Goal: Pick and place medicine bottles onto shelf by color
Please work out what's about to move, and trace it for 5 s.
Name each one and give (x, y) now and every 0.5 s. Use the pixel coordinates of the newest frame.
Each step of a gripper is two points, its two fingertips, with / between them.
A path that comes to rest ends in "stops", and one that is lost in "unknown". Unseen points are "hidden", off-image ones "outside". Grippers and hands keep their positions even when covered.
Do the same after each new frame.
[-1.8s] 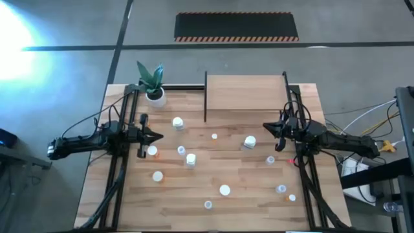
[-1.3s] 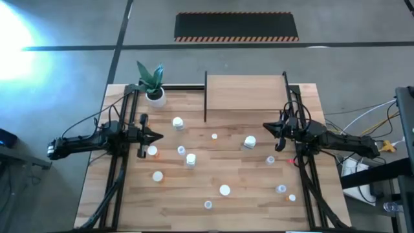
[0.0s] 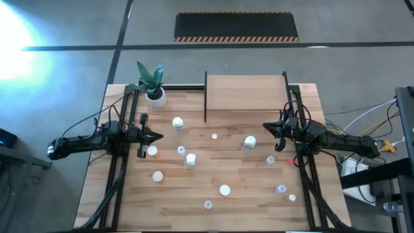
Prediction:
small orange pill bottle with white cap: (214, 137) (214, 137) (214, 137) (214, 137) (214, 137) (214, 137) (214, 137) (214, 137) (215, 139) (224, 137) (235, 134)
robot's left gripper: (166, 138)/(166, 138) (165, 137)/(165, 137) (155, 125)/(155, 125) (167, 116)/(168, 118) (184, 123)/(186, 134) (208, 130)/(209, 141) (212, 132)/(216, 142) (213, 132)/(217, 140) (215, 135)/(218, 141) (216, 137)/(218, 141) (237, 137)/(238, 141)

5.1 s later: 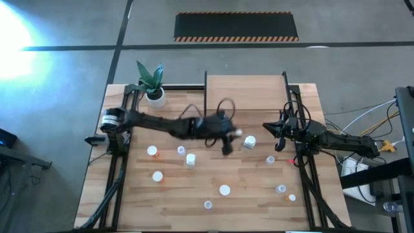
small orange pill bottle with white cap: (237, 133) (223, 78) (216, 80) stops
robot's left gripper: (239, 127)/(240, 131) (222, 75)/(225, 78) (215, 76)/(218, 79) (214, 76)/(218, 80) (210, 70)/(218, 77) (203, 74)/(210, 84) (203, 132)/(205, 146) (208, 148)/(209, 162) (213, 149)/(214, 163) (204, 153)/(205, 167) (180, 156)/(184, 169)
robot's right gripper: (261, 126)/(261, 126) (261, 126)/(261, 126) (261, 126)/(261, 126) (261, 126)/(261, 126) (261, 126)/(261, 126) (261, 126)/(261, 126) (261, 126)/(261, 126) (261, 126)/(261, 126) (261, 125)/(261, 125) (260, 139)/(260, 139) (259, 143)/(259, 143)

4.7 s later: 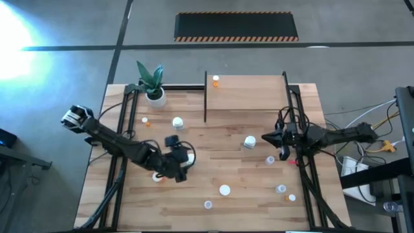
small orange pill bottle with white cap: (146, 122) (146, 122) hidden hidden hidden hidden hidden (200, 121) (223, 110) hidden hidden
robot's left gripper: (190, 150)/(193, 163) (173, 154)/(178, 167) (146, 127)/(157, 130) (141, 119)/(152, 119) (141, 120)/(149, 120) (142, 120)/(147, 120) (159, 122)/(163, 123) (204, 122)/(206, 125) (226, 98)/(228, 101) (217, 90)/(220, 93) (214, 89)/(217, 92)
robot's right gripper: (259, 138)/(259, 138) (258, 146)/(258, 146) (255, 147)/(255, 147) stops

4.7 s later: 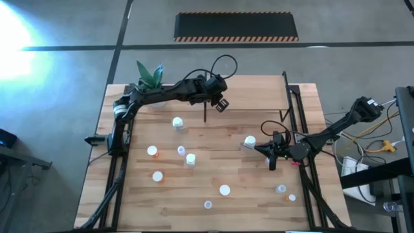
small white medicine bottle: (270, 161) (270, 161) (270, 161) (270, 161) hidden hidden hidden (270, 161) (268, 161) (252, 138) hidden
robot's left gripper: (215, 90)/(218, 93) (213, 88)/(216, 92) (211, 85)/(217, 91) (203, 92)/(209, 100) (205, 147)/(208, 157) (201, 154)/(203, 164) stops
robot's right gripper: (255, 148)/(255, 148) (255, 148)/(255, 148) (255, 148)/(255, 148) (255, 148)/(255, 148) (252, 149)/(253, 146) (262, 157)/(266, 149) (269, 166)/(272, 158) (272, 163)/(274, 154) (269, 163)/(270, 158) (251, 151)/(252, 146) (239, 86)/(242, 83)

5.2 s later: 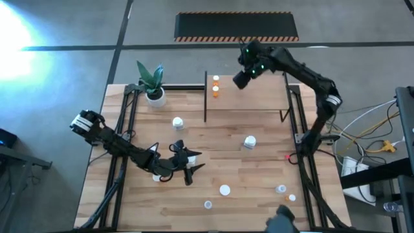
small white medicine bottle: (281, 189) (281, 189) (281, 189) (281, 189) (281, 189) (281, 189) (281, 189) (281, 189) hidden hidden (232, 165)
robot's left gripper: (202, 154)/(205, 164) (202, 154)/(205, 164) (202, 154)/(205, 164) (202, 154)/(205, 164) (202, 154)/(205, 164) (202, 154)/(204, 164) (202, 153)/(205, 163) (202, 153)/(205, 163) (202, 153)/(205, 163) (203, 153)/(206, 163) (224, 157)/(226, 167)
robot's right gripper: (239, 79)/(242, 76) (234, 81)/(237, 78) (233, 81)/(236, 78) (232, 79)/(237, 73) (257, 110)/(261, 103) (284, 160)/(287, 154) (286, 188)/(289, 178) (284, 196)/(283, 185) (279, 193)/(279, 187) (251, 169)/(251, 163) (235, 166)/(235, 161)

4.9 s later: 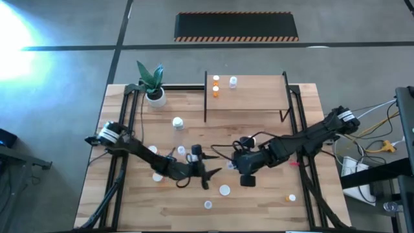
small white medicine bottle: (232, 165) (232, 162) (232, 162) (232, 161) (233, 161) (232, 162) (234, 161) (240, 147) (236, 112) (229, 91) (231, 92)
robot's left gripper: (220, 157)/(222, 167) (230, 159)/(232, 169) (230, 157)/(232, 165) (230, 158)/(232, 164) (230, 156)/(232, 163) (231, 156)/(233, 163) (231, 157)/(233, 164) (227, 150)/(231, 162) stops
robot's right gripper: (235, 166)/(235, 161) (234, 163)/(235, 158) (232, 164)/(233, 158) (239, 164)/(239, 154) (236, 166)/(237, 156) (231, 168)/(231, 158) (230, 166)/(230, 160) (239, 152)/(241, 146) (230, 108)/(233, 104) (226, 92)/(229, 88) (228, 93)/(233, 86)

